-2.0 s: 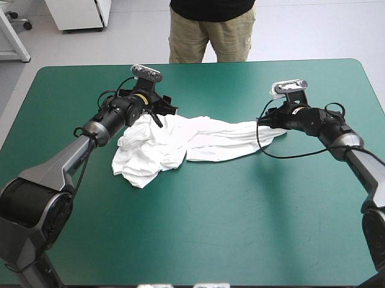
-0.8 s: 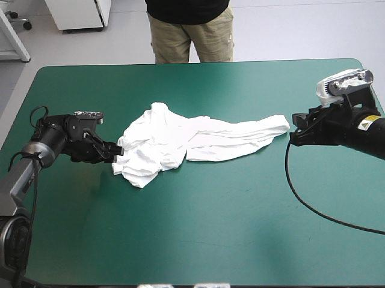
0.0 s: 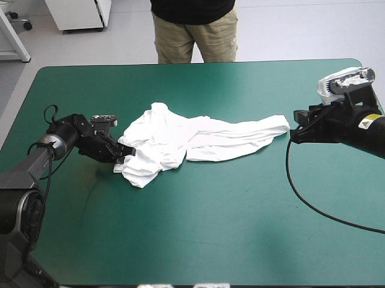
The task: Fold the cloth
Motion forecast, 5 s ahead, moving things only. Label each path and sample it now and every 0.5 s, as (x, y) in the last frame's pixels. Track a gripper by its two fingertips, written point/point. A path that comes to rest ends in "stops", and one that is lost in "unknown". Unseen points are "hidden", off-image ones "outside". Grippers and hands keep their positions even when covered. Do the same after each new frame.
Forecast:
white T-shirt: (183, 143) (183, 143) (177, 145) (172, 150) (171, 151) (175, 149) (215, 131) (229, 116) (177, 159) (216, 141) (218, 135)
left gripper: (120, 162)/(122, 155) (118, 157)/(120, 154) (105, 149)/(106, 146) (100, 154)/(101, 151) (99, 155)/(100, 152) (97, 151)/(98, 149) (78, 124)/(79, 121) (15, 71)/(16, 67) (9, 67)/(10, 63) (98, 105)/(100, 102) (121, 104)/(122, 101)
right gripper: (295, 119)/(297, 112) (301, 117)/(303, 110) (313, 114)/(313, 106) (290, 121)/(287, 111) (268, 131)/(265, 118) (268, 126)/(268, 120) (338, 75)/(340, 72) (382, 82)/(384, 77) (361, 93)/(364, 89) (300, 111)/(302, 108) (297, 98)/(298, 95)

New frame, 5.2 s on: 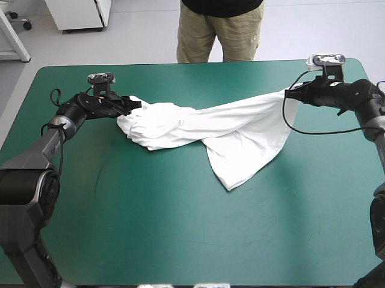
white T-shirt: (218, 133) (216, 136) (216, 136) (216, 136) (216, 136) (216, 136) (216, 136) (194, 131) (181, 97) (155, 102) (153, 124)
left gripper: (131, 103)/(131, 100) (138, 97)/(131, 87) (138, 130)/(132, 116) (151, 151)/(154, 139) (153, 150)/(156, 144) (153, 148)/(154, 145) (152, 148)/(154, 146) (138, 100)/(139, 97) (66, 32)/(67, 28) outside outside
right gripper: (296, 91)/(297, 88) (299, 79)/(302, 66) (302, 82)/(318, 72) (303, 83)/(322, 73) (268, 136)/(273, 122) (235, 184)/(227, 168) (227, 191)/(220, 183) (244, 159)/(244, 156) (322, 68)/(328, 63) (339, 60)/(346, 53) (312, 81)/(318, 74)

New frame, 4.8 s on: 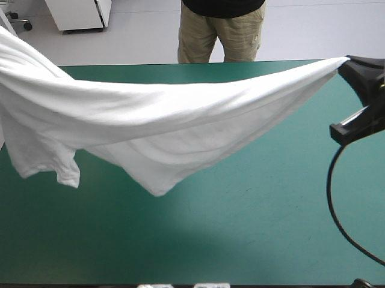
white T-shirt: (140, 110) (170, 140) (183, 151) stops
left gripper: outside (115, 97)/(117, 94) (136, 98)/(137, 95) (140, 92)/(141, 90) (138, 101)/(141, 85) (108, 111)/(113, 91) (106, 133)/(110, 116) (108, 146)/(111, 135) (107, 149)/(109, 145) (107, 149)/(108, 146) (107, 143)/(109, 140)
right gripper: (340, 66)/(347, 58) (278, 99)/(281, 95) (260, 105)/(261, 102) (270, 112)/(270, 106) (274, 88)/(275, 73) (298, 87)/(319, 75) (293, 115)/(301, 99) (284, 132)/(282, 113) (278, 132)/(272, 114) (266, 135)/(262, 121) (265, 129)/(264, 125)

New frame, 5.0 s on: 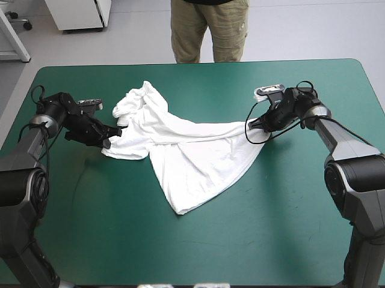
white T-shirt: (185, 152) (192, 144) (195, 153) (198, 163) (195, 170) (184, 172) stops
left gripper: (108, 147)/(109, 144) (96, 99)/(98, 96) outside outside outside (69, 61)/(70, 57) (106, 82)/(105, 72) (103, 89)/(100, 75) (91, 126)/(89, 110) (95, 194)/(96, 177) (100, 196)/(100, 192)
right gripper: (265, 130)/(263, 126) (272, 117)/(271, 114) outside outside outside (287, 97)/(288, 93) (279, 85)/(280, 74) (284, 69)/(286, 54) (298, 67)/(300, 54) (309, 80)/(312, 73) (312, 83)/(315, 78)

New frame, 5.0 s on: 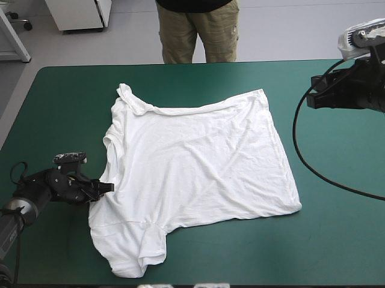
white T-shirt: (185, 173) (181, 172) (146, 155) (111, 150) (98, 150) (96, 150) (96, 150) (96, 150) (96, 150) (96, 150) (98, 153)
left gripper: (100, 194)/(100, 191) (84, 188)/(85, 185) (47, 138)/(48, 135) (21, 118)/(22, 115) (11, 107)/(11, 101) (28, 85)/(23, 70) (95, 100)/(88, 84) (117, 177)/(125, 162) (121, 202)/(130, 190) (124, 226)/(134, 218) (131, 231)/(135, 228)
right gripper: (312, 83)/(315, 78) (304, 83)/(306, 78) (293, 80)/(296, 74) (291, 73)/(293, 68) (293, 68)/(299, 62) (299, 68)/(320, 57) (307, 74)/(329, 61) (305, 75)/(327, 62) (298, 73)/(319, 61) (291, 73)/(311, 62) (244, 107)/(258, 92)

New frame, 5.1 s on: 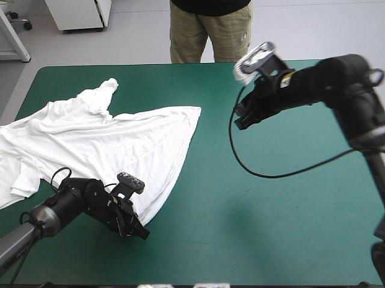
white T-shirt: (98, 153) (99, 155) (98, 155) (98, 156) (98, 156) (98, 150) (128, 137) (159, 124) (184, 114) (184, 103) (171, 29)
left gripper: (132, 232)/(135, 229) (133, 235)/(135, 233) (132, 237)/(134, 235) (130, 239)/(132, 237) (130, 239)/(132, 237) (135, 205)/(137, 203) outside outside outside (101, 1)/(105, 0) outside
right gripper: (238, 112)/(250, 96) (226, 107)/(230, 95) (209, 119)/(208, 108) (196, 128)/(192, 118) (194, 121)/(192, 118) (194, 110)/(195, 107) outside outside outside (266, 2)/(269, 0) (259, 2)/(261, 0)

